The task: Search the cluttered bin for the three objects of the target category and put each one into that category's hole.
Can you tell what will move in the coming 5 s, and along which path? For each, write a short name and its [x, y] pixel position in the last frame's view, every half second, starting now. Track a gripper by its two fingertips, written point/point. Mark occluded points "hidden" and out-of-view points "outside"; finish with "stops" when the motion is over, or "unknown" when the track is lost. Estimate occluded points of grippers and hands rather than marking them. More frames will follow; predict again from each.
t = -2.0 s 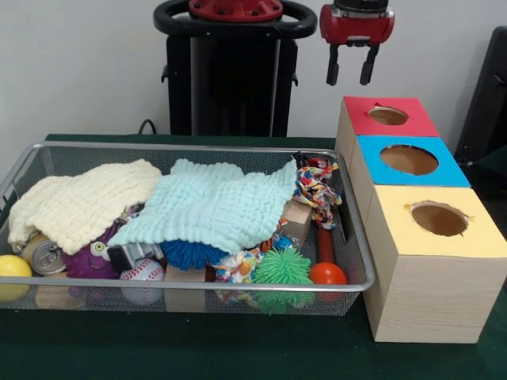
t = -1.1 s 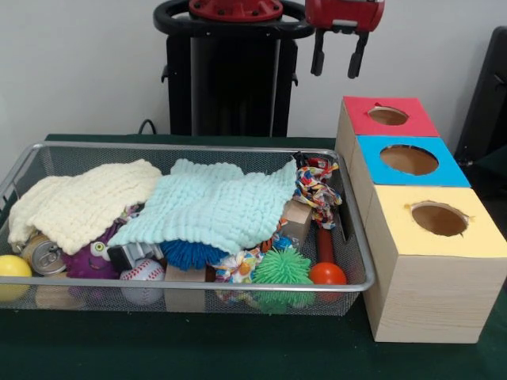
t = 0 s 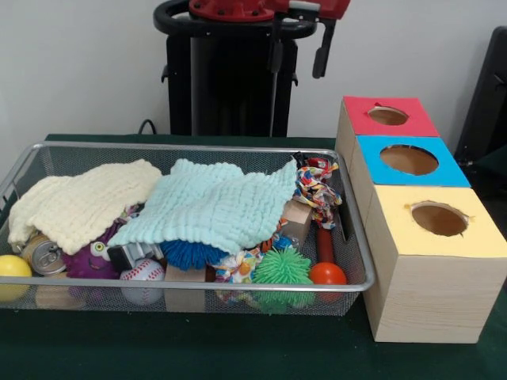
gripper: [306, 74]/[273, 70] [248, 73]/[215, 67] [193, 99]/[162, 92] [201, 116]/[171, 110] [216, 106]/[185, 100] [218, 97]/[187, 90] [208, 99]/[177, 92] [136, 115]/[108, 108] [54, 131]/[31, 124] [55, 139]/[30, 134] [87, 143]/[59, 144]

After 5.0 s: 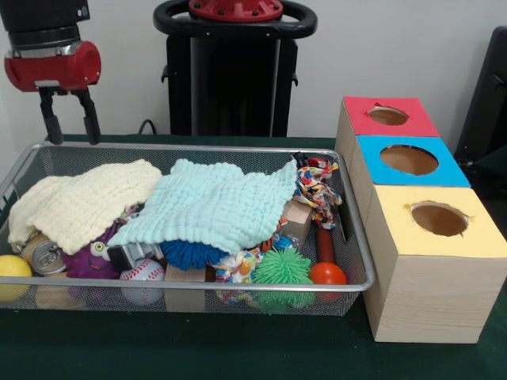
gripper: [86, 143]/[58, 144] [119, 155]/[90, 160] [147, 167]/[118, 178] [135, 173]/[105, 184] [111, 176]/[80, 186] [89, 181]/[57, 190] [84, 183]/[52, 192] [76, 192]/[42, 200] [78, 201]/[44, 209] [82, 208]/[49, 214] [53, 197]/[20, 199]

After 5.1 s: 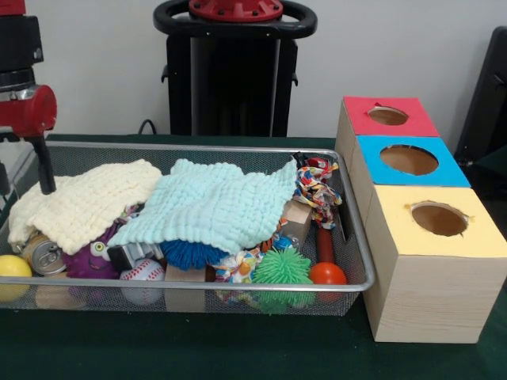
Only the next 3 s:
gripper: [40, 194]/[6, 195] [5, 190]/outside outside outside outside outside outside

